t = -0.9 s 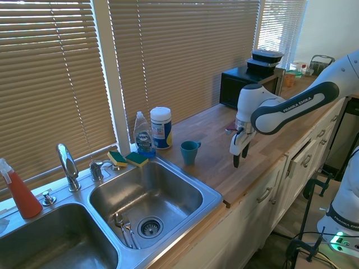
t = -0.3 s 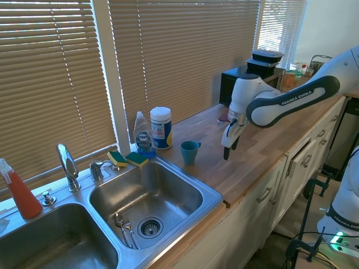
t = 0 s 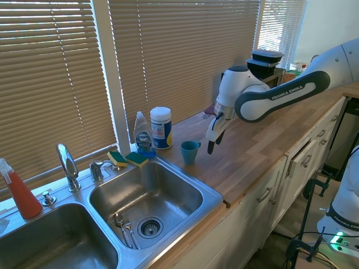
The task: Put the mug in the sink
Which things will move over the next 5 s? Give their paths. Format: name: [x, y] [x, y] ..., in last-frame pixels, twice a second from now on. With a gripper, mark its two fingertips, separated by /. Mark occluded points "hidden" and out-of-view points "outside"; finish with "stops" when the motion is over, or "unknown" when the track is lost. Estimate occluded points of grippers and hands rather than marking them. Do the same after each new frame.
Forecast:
teal mug: [190, 152] [190, 152] [190, 152] [190, 152] [190, 152] [186, 154] [181, 155] [171, 166] [156, 185] [158, 194] [159, 201]
gripper: [217, 143]/[210, 152] [196, 140]/[186, 149] [189, 150]/[179, 159] [189, 153]/[179, 161] [188, 156]/[183, 160] [186, 156]/[185, 157] [181, 154]/[181, 154] [161, 170]/[161, 170] [150, 188]/[150, 189] [152, 203]/[152, 203] [154, 207]/[154, 207]

